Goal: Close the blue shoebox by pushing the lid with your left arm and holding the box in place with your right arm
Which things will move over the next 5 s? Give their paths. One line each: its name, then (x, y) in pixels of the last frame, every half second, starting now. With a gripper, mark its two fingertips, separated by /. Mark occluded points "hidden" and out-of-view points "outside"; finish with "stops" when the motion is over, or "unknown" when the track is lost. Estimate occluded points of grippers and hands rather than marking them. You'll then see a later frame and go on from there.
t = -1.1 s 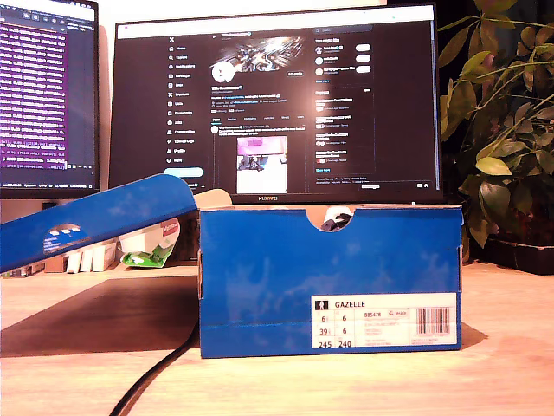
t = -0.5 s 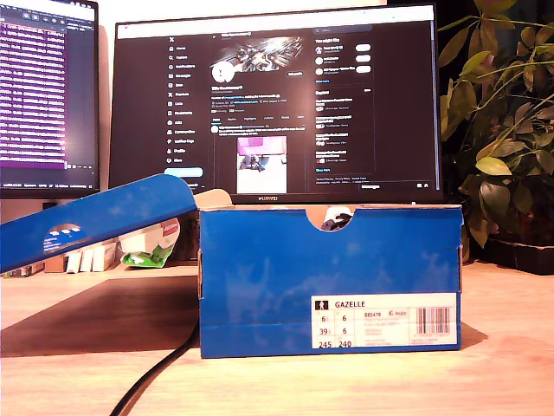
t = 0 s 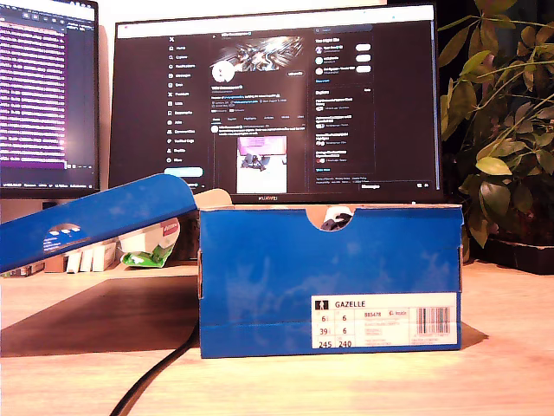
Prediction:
blue shoebox: (299, 270) (299, 270) (299, 270) (299, 270) (300, 272) (305, 265) (282, 254) (287, 243) (295, 251) (303, 259) (310, 267)
left gripper: outside outside outside outside outside (43, 203)/(43, 208) (68, 120)/(68, 125) (156, 66)/(156, 72) (164, 79)/(164, 85) (172, 92)/(171, 98) (178, 102)/(176, 108)
right gripper: outside outside outside (478, 199)/(481, 204) (452, 236)/(455, 241) (430, 228)/(434, 234) (415, 231)/(419, 237) (415, 231)/(419, 237) (405, 205)/(409, 211) (395, 179)/(399, 185) (388, 157)/(392, 163)

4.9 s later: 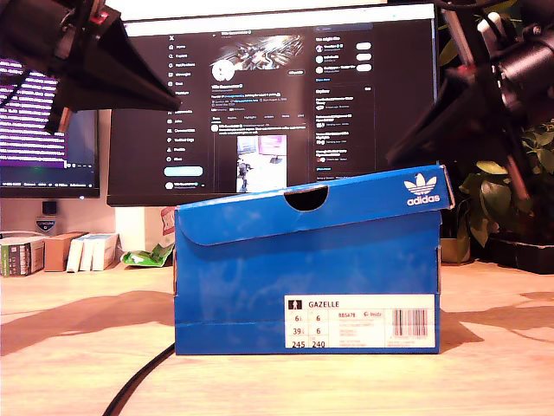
blue shoebox: (310, 265) (309, 272) (309, 277) stops
left gripper: (179, 103)/(177, 108) (174, 99)/(173, 105) (154, 91)/(152, 96) (109, 76)/(107, 82) (64, 62)/(62, 67) (37, 53)/(36, 58) outside outside outside outside outside

